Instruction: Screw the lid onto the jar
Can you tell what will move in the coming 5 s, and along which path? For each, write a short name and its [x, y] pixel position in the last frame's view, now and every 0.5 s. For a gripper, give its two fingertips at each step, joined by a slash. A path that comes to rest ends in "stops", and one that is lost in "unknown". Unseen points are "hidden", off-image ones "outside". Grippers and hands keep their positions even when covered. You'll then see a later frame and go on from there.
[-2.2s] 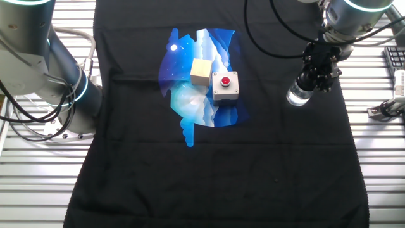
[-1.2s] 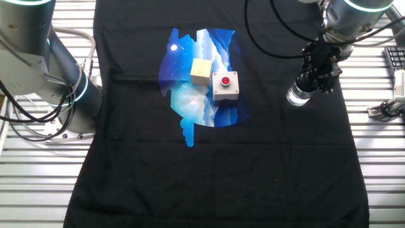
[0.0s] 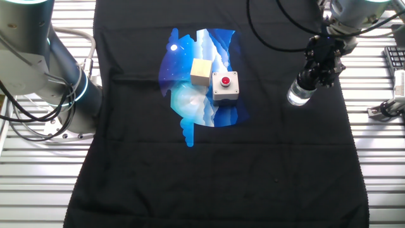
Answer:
black robot gripper: [306, 67]/[318, 84] [306, 67]/[318, 84] [306, 67]/[318, 84] [306, 66]/[320, 85] [306, 65]/[322, 86] [306, 64]/[324, 86] [308, 61]/[328, 83] [308, 60]/[329, 83] [308, 58]/[329, 82] stops

